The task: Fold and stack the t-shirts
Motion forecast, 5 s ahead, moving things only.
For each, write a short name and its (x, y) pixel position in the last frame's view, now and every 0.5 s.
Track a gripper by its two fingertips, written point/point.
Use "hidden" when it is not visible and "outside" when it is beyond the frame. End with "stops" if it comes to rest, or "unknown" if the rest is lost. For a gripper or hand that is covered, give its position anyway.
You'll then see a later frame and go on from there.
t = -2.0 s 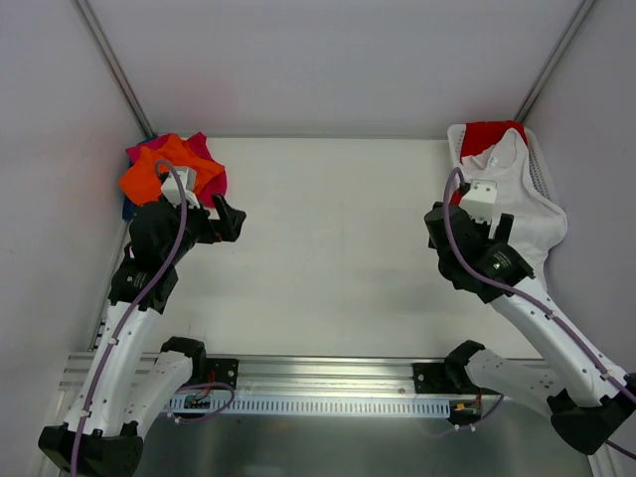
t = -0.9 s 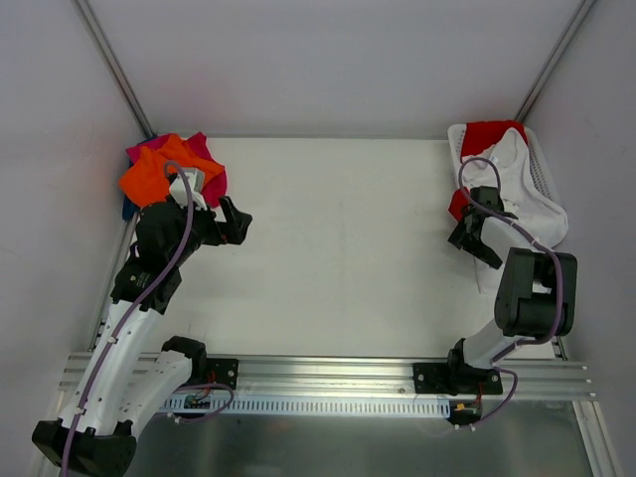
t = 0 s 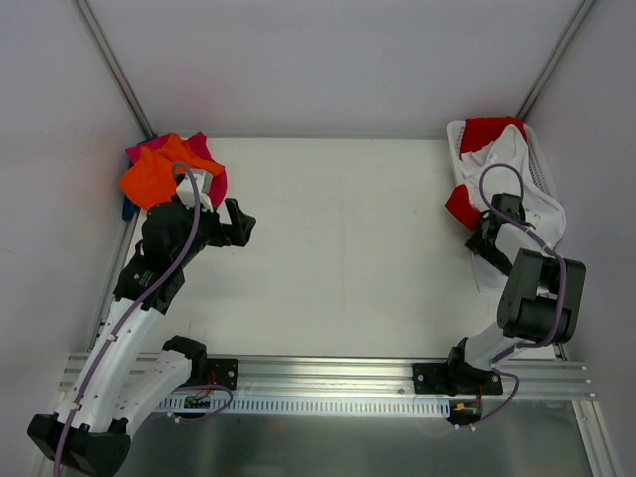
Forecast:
white t-shirt: (514, 206) (513, 206) (515, 206) (501, 206) (434, 203) (349, 269) (357, 297) (378, 318) (385, 314) stops
robot's left gripper: (219, 213)/(254, 218) (217, 213)/(253, 218) (222, 215)/(258, 221) (220, 214)/(256, 220) (219, 214)/(255, 220) (186, 215)/(227, 214) (194, 214)/(234, 214) (283, 244)/(312, 250) (318, 292)/(345, 308) (347, 310)/(374, 330) (354, 302)/(377, 317)
robot's right gripper: (478, 253)/(502, 270) (457, 250)/(487, 266) (491, 265)/(491, 265) (484, 234)/(484, 234) (368, 192)/(368, 192) (257, 302)/(257, 302) (319, 303)/(319, 303) (441, 213)/(441, 213) (453, 236)/(453, 236) (453, 244)/(453, 244) (456, 246)/(456, 246)

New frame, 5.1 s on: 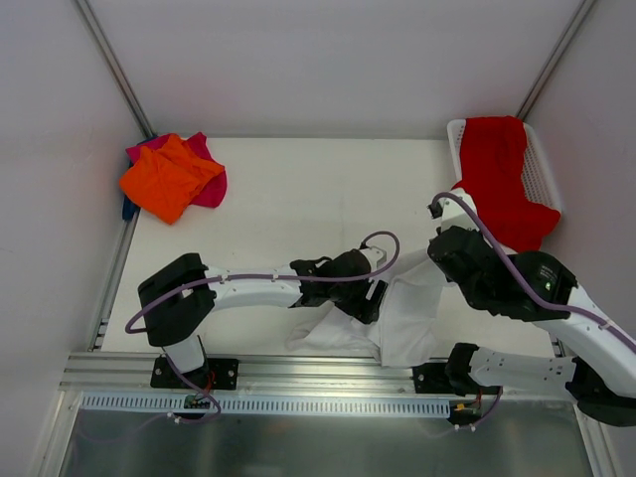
white t-shirt: (384, 314) (383, 314) (382, 314) (382, 314) (381, 313) (374, 298) (357, 262) (315, 266) (310, 318) (329, 314) (328, 281)
robot's left gripper: (356, 304)/(377, 317) (343, 316)/(363, 328) (343, 320)/(361, 329) (353, 320)/(362, 325) (356, 323)/(356, 323) (333, 271)/(334, 271) (246, 190)/(247, 191) (161, 210)/(162, 211) (166, 220)/(166, 221) (276, 183)/(276, 183) (287, 160)/(288, 160)
robot's right gripper: (455, 246)/(455, 246) (456, 247)/(456, 247) (452, 246)/(452, 246) (452, 247)/(452, 247) (455, 247)/(455, 247) (459, 245)/(459, 245) (480, 219)/(480, 219) (489, 277)/(489, 277) (477, 280)/(477, 280) (402, 232)/(402, 232) (392, 210)/(392, 210)

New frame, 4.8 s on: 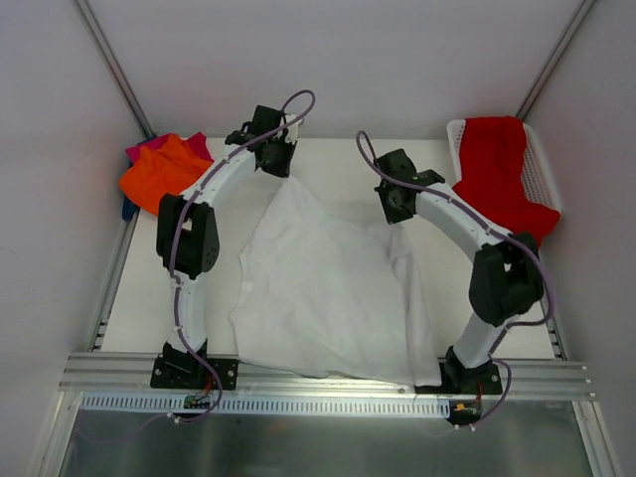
white t-shirt: (328, 290) (329, 265) (329, 249) (329, 249) (329, 249) (329, 249) (329, 249) (329, 249) (331, 248) (344, 242) (351, 238)
robot's left gripper: (287, 174)/(288, 174) (272, 148)/(272, 148) (254, 147)/(280, 155) (237, 115)/(271, 124) (264, 205)/(296, 211) (266, 219)/(297, 223) (266, 218)/(297, 221) (267, 221)/(297, 224) stops
robot's right gripper: (397, 220)/(397, 220) (400, 183)/(400, 183) (387, 187)/(417, 184) (387, 167)/(420, 164) (368, 206)/(400, 204) (374, 202)/(404, 202) (376, 202)/(405, 203) (391, 202)/(394, 202) (398, 201)/(398, 201) (436, 175)/(436, 175) (420, 177)/(450, 181)

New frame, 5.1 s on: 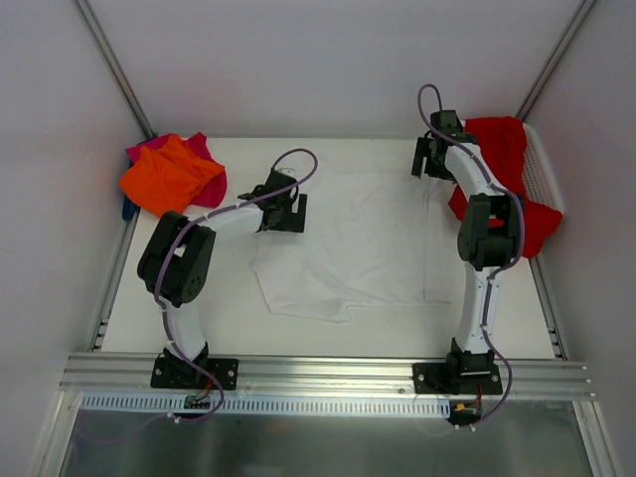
white t-shirt: (351, 238) (351, 238) (351, 238) (349, 239) (331, 240) (326, 241) stops
robot's left gripper: (269, 223)/(299, 227) (276, 239)/(306, 242) (280, 247)/(309, 247) (273, 244)/(302, 242) (251, 244)/(279, 235) (263, 245)/(294, 240) (261, 258)/(291, 253) (262, 261)/(292, 255) (262, 263)/(292, 258) stops
robot's right gripper: (423, 177)/(454, 181) (370, 222)/(404, 220) (379, 267)/(413, 266) (386, 262)/(421, 262) (394, 259)/(429, 259) (386, 292)/(420, 293) (392, 307)/(421, 309) (381, 288)/(410, 290) (383, 293)/(411, 293) (397, 296)/(411, 297) (403, 296)/(403, 296)

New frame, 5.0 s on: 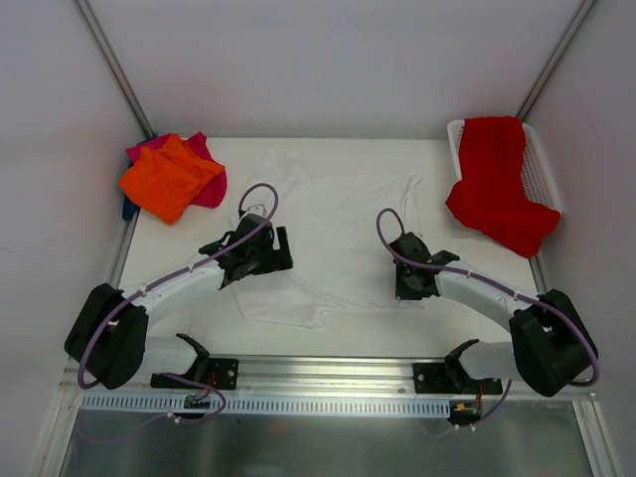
white t-shirt: (326, 241) (328, 241) (331, 242) (338, 246) stops
robot's left gripper: (261, 266)/(291, 261) (261, 267)/(291, 262) (261, 267)/(291, 262) (261, 267)/(292, 262) (256, 278)/(285, 275) (247, 352)/(280, 352) (241, 334)/(275, 328) (255, 318)/(278, 313) (271, 311)/(272, 311) (257, 306)/(257, 306) (259, 302)/(260, 301)
robot's right gripper: (403, 296)/(403, 296) (419, 290)/(419, 290) (447, 293)/(447, 293) (451, 293)/(474, 312) (445, 261)/(476, 282) (406, 299)/(437, 314) (415, 295)/(446, 310) (420, 289)/(452, 303) (429, 290)/(456, 301) (438, 290)/(469, 307) (431, 294)/(451, 307)

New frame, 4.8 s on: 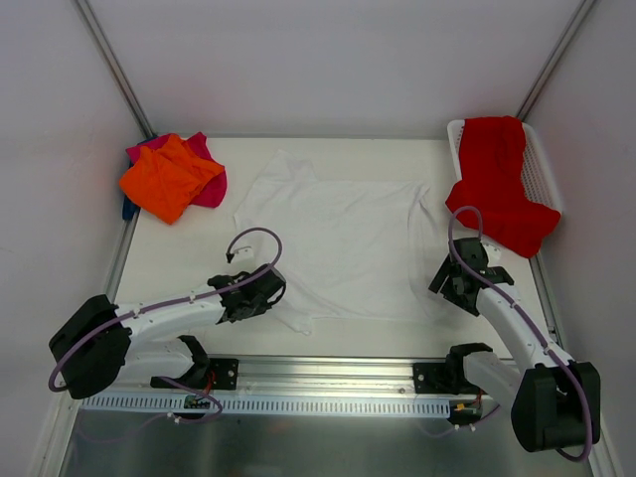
white t-shirt: (336, 245) (336, 245) (336, 245) (338, 242) (340, 229) (339, 221) stops
robot's left gripper: (257, 304)/(258, 303) (260, 301)/(261, 301) (260, 300)/(261, 300) (260, 281)/(261, 280) (254, 252)/(255, 251) (252, 225)/(253, 225) (254, 218)/(259, 216) (246, 196)/(277, 183) (249, 147)/(277, 136) (248, 164)/(271, 152) (265, 166)/(283, 154)
robot's right gripper: (439, 291)/(465, 306) (424, 297)/(439, 306) (437, 303)/(437, 303) (451, 294)/(451, 294) (465, 283)/(465, 283) (460, 262)/(460, 262) (449, 239)/(462, 246) (442, 222)/(473, 238) (420, 143)/(450, 158) (402, 169)/(430, 181) (410, 180)/(439, 192)

